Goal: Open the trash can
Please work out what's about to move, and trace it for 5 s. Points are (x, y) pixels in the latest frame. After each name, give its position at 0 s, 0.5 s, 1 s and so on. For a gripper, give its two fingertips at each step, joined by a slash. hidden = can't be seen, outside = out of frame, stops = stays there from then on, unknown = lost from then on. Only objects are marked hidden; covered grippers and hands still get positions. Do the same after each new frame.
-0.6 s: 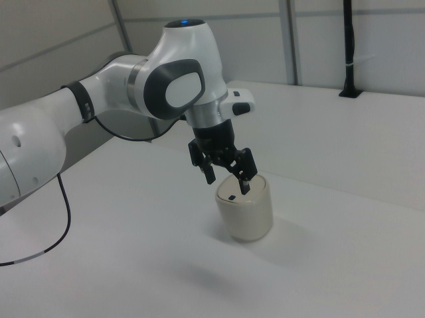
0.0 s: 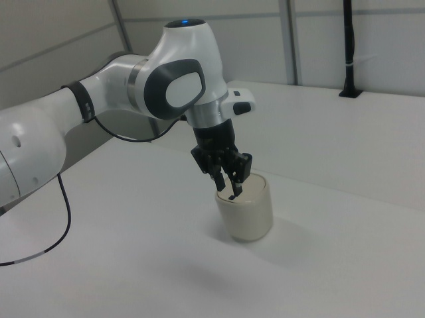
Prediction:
cream trash can lid: (242, 187) (242, 187) (242, 187) (242, 188) (242, 188) (244, 178) (247, 166) stops
gripper: (240, 194)/(224, 189) (228, 191)/(228, 190) (234, 176)/(233, 176) (238, 189)/(238, 189) (234, 192)/(234, 192) (232, 186)/(232, 186) (223, 179)/(215, 177) (228, 185)/(202, 178) (234, 184)/(202, 177) stops

